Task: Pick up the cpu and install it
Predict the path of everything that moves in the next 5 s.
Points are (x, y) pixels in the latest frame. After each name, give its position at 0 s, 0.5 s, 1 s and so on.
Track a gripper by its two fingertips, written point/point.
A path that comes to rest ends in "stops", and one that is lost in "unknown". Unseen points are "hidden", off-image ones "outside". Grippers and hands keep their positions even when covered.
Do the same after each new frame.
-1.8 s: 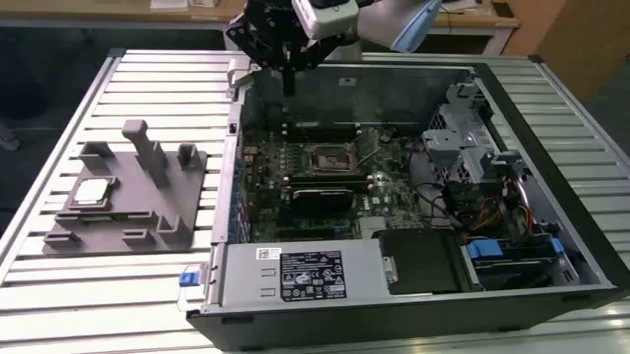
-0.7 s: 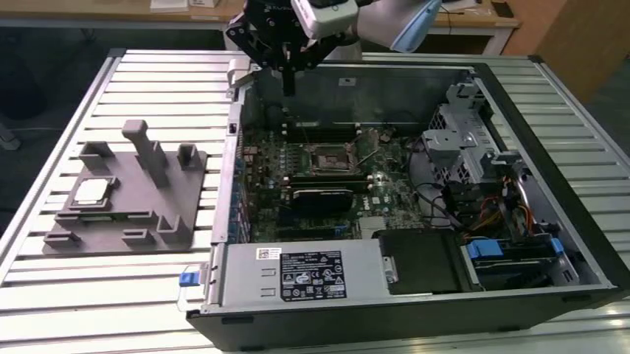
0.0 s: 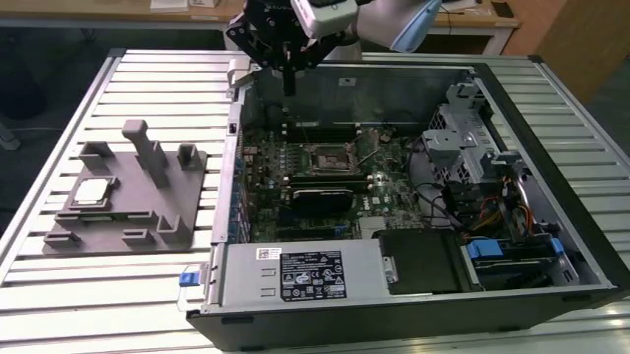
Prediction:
gripper: (293, 102)/(292, 102) (289, 103)/(289, 102) (283, 103)/(282, 103) (278, 103)/(277, 103) (272, 103)/(272, 103) (266, 103)/(266, 103) (262, 103)/(261, 103) (257, 103)/(256, 103) (251, 103)/(251, 103) (246, 103)/(245, 103) (242, 103)/(241, 103)

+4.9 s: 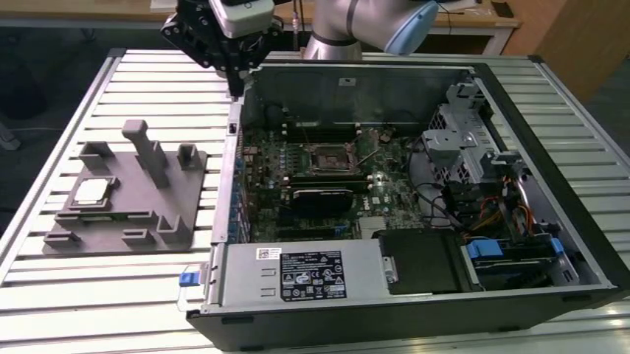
gripper: (243, 103)/(242, 103) (238, 103)/(238, 103) (234, 103)/(233, 103) (229, 103)/(228, 103) (224, 103)/(224, 103) (219, 103)/(218, 103) (213, 103)/(213, 103) (208, 104)/(208, 104) (203, 104)/(202, 104) (197, 104)/(197, 104) (193, 104)/(192, 104)

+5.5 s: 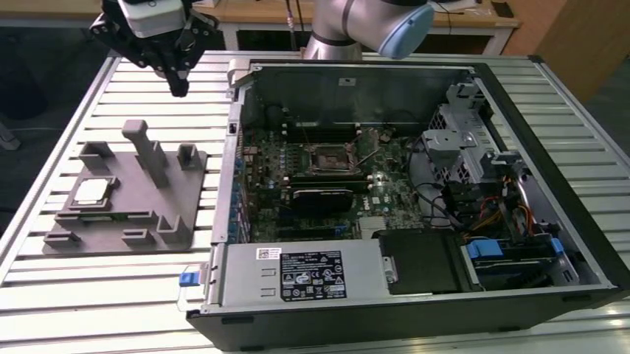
gripper: (188, 104)/(187, 104) (182, 104)/(182, 104) (177, 104)/(176, 104) (172, 104)/(171, 104) (166, 104)/(166, 104) (160, 104)/(160, 104) (155, 104)/(155, 104) (151, 104)/(150, 104) (147, 105)/(147, 105) (144, 107)/(144, 107) (143, 110)/(143, 109)

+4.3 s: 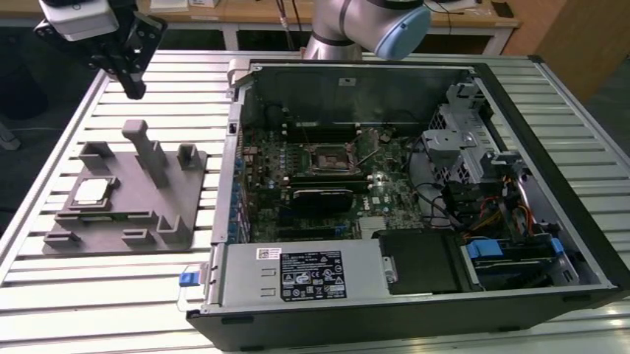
gripper: (145, 106)/(145, 106) (144, 109)/(143, 109) (142, 111)/(142, 111) (141, 113)/(140, 113) (139, 115)/(138, 114) (137, 116)/(137, 116) (135, 117)/(135, 117) (134, 119)/(133, 119) (132, 120)/(131, 120) stops

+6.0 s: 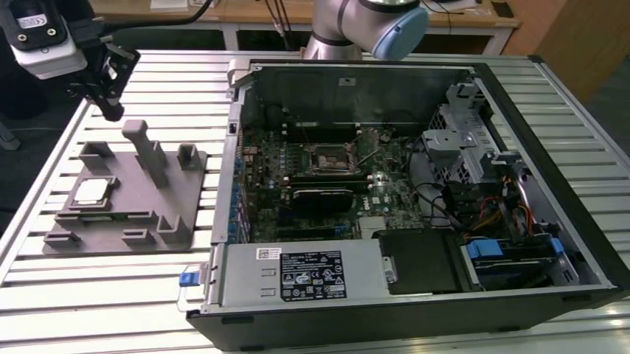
gripper: (124, 127)/(124, 127) (123, 129)/(122, 129) (121, 130)/(120, 130) (119, 132)/(119, 132) (117, 133)/(117, 133) (115, 135)/(114, 135) (112, 137)/(111, 137) (109, 140)/(109, 140) (107, 142)/(107, 142) (105, 145)/(104, 145) (101, 149)/(101, 149)

